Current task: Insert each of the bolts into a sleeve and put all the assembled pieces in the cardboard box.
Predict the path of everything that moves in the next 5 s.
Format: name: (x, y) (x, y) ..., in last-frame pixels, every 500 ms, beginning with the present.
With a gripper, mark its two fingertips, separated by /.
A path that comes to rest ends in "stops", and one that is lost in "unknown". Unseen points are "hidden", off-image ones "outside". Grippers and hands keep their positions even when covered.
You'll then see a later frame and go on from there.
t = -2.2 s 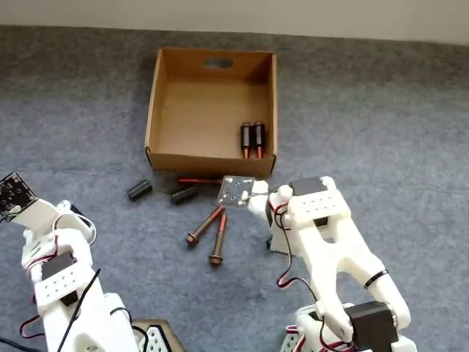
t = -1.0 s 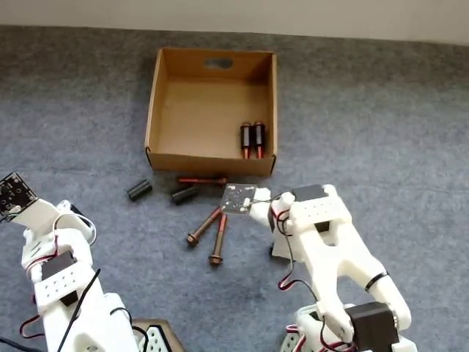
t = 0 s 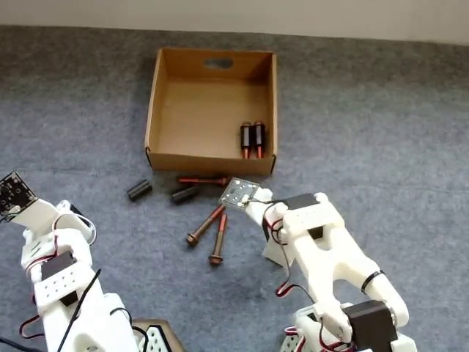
left gripper: (64, 207)/(73, 206) (64, 207)/(73, 206) (64, 207)/(73, 206) (64, 207)/(73, 206) (64, 206)/(73, 205) (116, 207)/(133, 208) (154, 212)/(176, 219) (172, 220)/(194, 233) (177, 225)/(197, 239) (179, 228)/(198, 242) (182, 227)/(200, 241)
right gripper: (286, 235)/(274, 256) (299, 232)/(284, 244) (298, 235)/(286, 245) (298, 235)/(286, 246) (300, 235)/(287, 245) (290, 211)/(274, 220) stops

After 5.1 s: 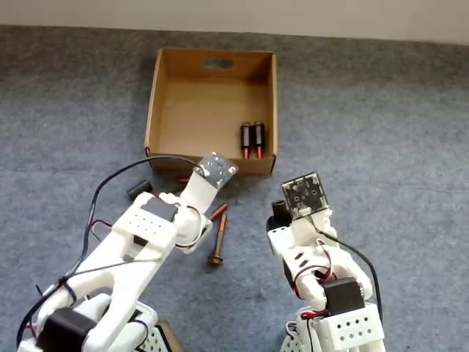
copper-colored bolt: (207, 221) (209, 222) (194, 229) (181, 226) (176, 216) (176, 216) hidden (175, 216) stops
left gripper: (182, 227)/(201, 241) (188, 227)/(204, 242) (177, 228)/(188, 242) (163, 223)/(174, 238) (155, 213)/(171, 225) (161, 215)/(184, 216) (171, 215)/(197, 207) (168, 215)/(194, 203) (163, 217)/(187, 205) (158, 221)/(182, 210) (154, 228)/(181, 216)

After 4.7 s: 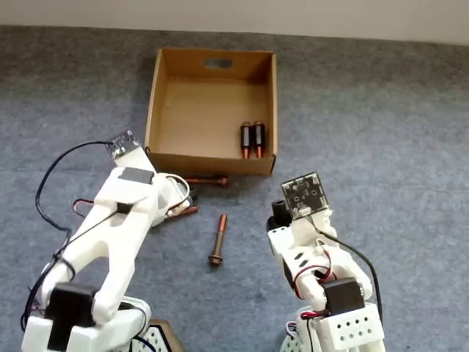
copper-colored bolt: (175, 216) (175, 216) (173, 211) (172, 210) (170, 209) (167, 213) (166, 215) (172, 224) (183, 239) (182, 244) (174, 230)
left gripper: (156, 223)/(180, 212) (152, 232)/(183, 219) (149, 233)/(182, 218) (149, 224)/(182, 207) (147, 221)/(180, 202) (141, 218)/(176, 208) (140, 214)/(169, 225) (148, 216)/(166, 239) (158, 222)/(164, 251) (162, 223)/(163, 253) (156, 209)/(160, 238)

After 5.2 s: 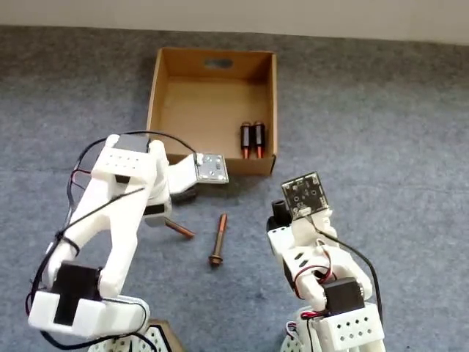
copper-colored bolt: (171, 224) (170, 227) (170, 227) (170, 227) (170, 227) (168, 228) (167, 232) (167, 238) (171, 240) (174, 242) (178, 218)
black sleeve: (281, 211) (281, 211) (281, 211) (281, 211) (281, 211) (281, 211) (281, 211) (281, 211) (281, 211) (281, 211) (278, 201)
left gripper: (153, 204)/(159, 232) (152, 207)/(168, 230) (149, 221)/(174, 223) (151, 224)/(173, 222) (153, 227)/(172, 220) (155, 227)/(166, 221) (158, 226)/(168, 223) (165, 226)/(176, 228) (170, 228)/(180, 231) (175, 229)/(185, 233) (173, 206)/(185, 207)
right gripper: (289, 211)/(272, 220) (289, 211)/(272, 220) (289, 211)/(272, 220) (289, 211)/(272, 220) (289, 211)/(272, 220) (289, 211)/(272, 220) (289, 211)/(272, 220) (289, 211)/(272, 220) (289, 211)/(272, 220) (289, 211)/(272, 220) (285, 199)/(268, 208)

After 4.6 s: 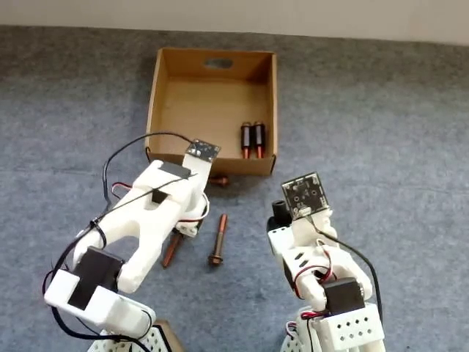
copper-colored bolt: (175, 243) (179, 212) (182, 182) (184, 154) (188, 138) (215, 131) (236, 134) (241, 128) (251, 132) (253, 135) (243, 129)
black sleeve: (281, 211) (277, 198) (273, 185) (265, 172) (245, 160) (247, 160) (252, 161) (251, 161) hidden hidden (251, 161)
left gripper: (176, 230)/(186, 234) (172, 201)/(184, 201) (169, 172)/(182, 167) (165, 146)/(180, 137) (167, 130)/(185, 121) (198, 122)/(219, 114) (222, 124)/(242, 121) (228, 116)/(249, 113) (244, 120)/(264, 119) (248, 123)/(267, 122) (231, 116)/(252, 115)
right gripper: (289, 211)/(272, 220) (285, 196)/(267, 205) (280, 181)/(263, 190) (273, 166)/(254, 175) (255, 154)/(234, 164) (257, 154)/(236, 165) (261, 155)/(241, 166) stops

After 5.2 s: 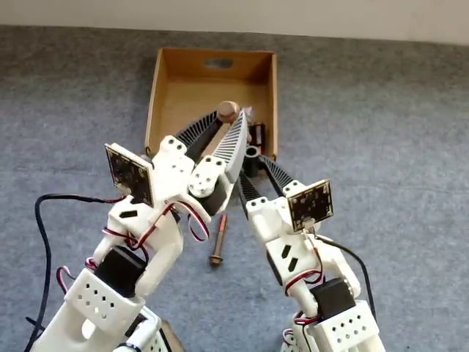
copper-colored bolt: (237, 124) (236, 132) (240, 127) (243, 122) (246, 123) (250, 125) (250, 131) (248, 140) (246, 148) (247, 154) (248, 159)
left gripper: (222, 111)/(243, 110) (222, 120)/(243, 118) (227, 114)/(249, 112) (233, 109)/(255, 108) (238, 110)/(259, 112) (243, 114)/(262, 116) (244, 121)/(263, 124) (243, 131)/(261, 134) (241, 142)/(259, 144) (230, 147)/(258, 154) (220, 153)/(257, 164)

